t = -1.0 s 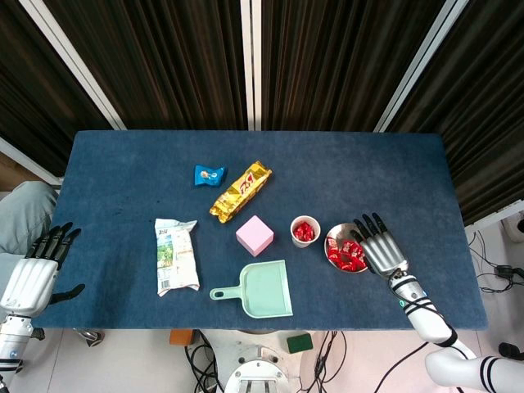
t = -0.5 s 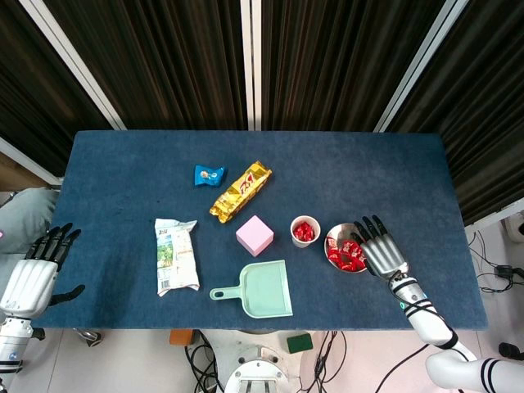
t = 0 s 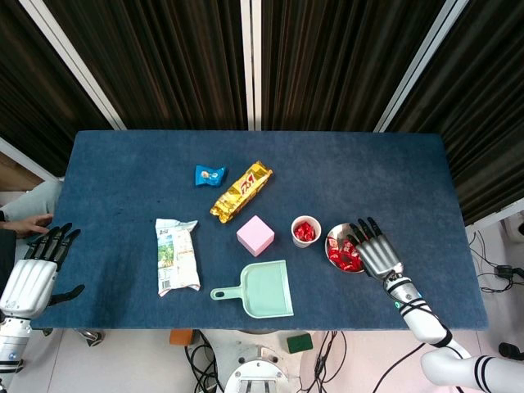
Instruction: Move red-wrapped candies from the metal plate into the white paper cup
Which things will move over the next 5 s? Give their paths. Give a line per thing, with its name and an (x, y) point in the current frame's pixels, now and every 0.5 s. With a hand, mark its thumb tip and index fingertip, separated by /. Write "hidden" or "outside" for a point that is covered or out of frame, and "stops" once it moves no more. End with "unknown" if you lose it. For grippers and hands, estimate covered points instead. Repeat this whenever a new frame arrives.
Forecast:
red-wrapped candy: (348, 246) (347, 247) hidden hidden (321, 236) (309, 232) stops
red-wrapped candy: (353, 253) (349, 254) (348, 254) (348, 253) hidden hidden (346, 254) (346, 254) (346, 253) (345, 241) (322, 224)
right robot hand: (355, 250)/(347, 235) (350, 247)/(346, 239) (352, 245)/(349, 239) (347, 239)/(341, 230) (320, 234)/(311, 216) (309, 233)/(290, 201) (352, 246)/(337, 214) (357, 260)/(348, 237) (351, 258)/(344, 239) (347, 245)/(342, 228) (325, 228)/(319, 211)
human hand: (52, 215)/(49, 230) outside (42, 213)/(38, 207) stops

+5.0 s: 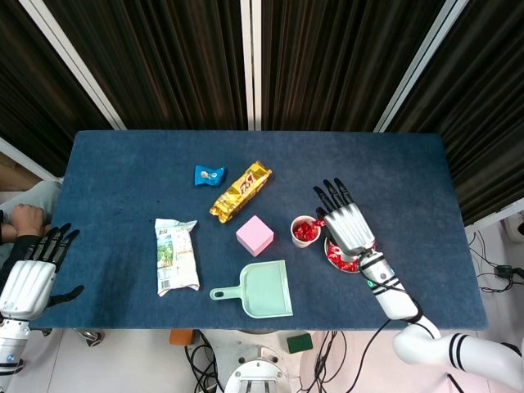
red-wrapped candy: (319, 223) (307, 227) stops
red-wrapped candy: (367, 243) (367, 243) hidden (367, 243) (366, 243) (365, 243) (364, 243) (355, 239) (321, 232) (305, 227) (305, 228)
right robot hand: (323, 227)/(317, 210) (312, 230)/(304, 210) (342, 239)/(331, 214) (376, 253)/(365, 226) (373, 252)/(367, 230) (369, 248)/(364, 229) (368, 247)/(363, 229) (359, 243)/(354, 225) (325, 236)/(321, 218) (311, 232)/(305, 216) (325, 235)/(311, 206)

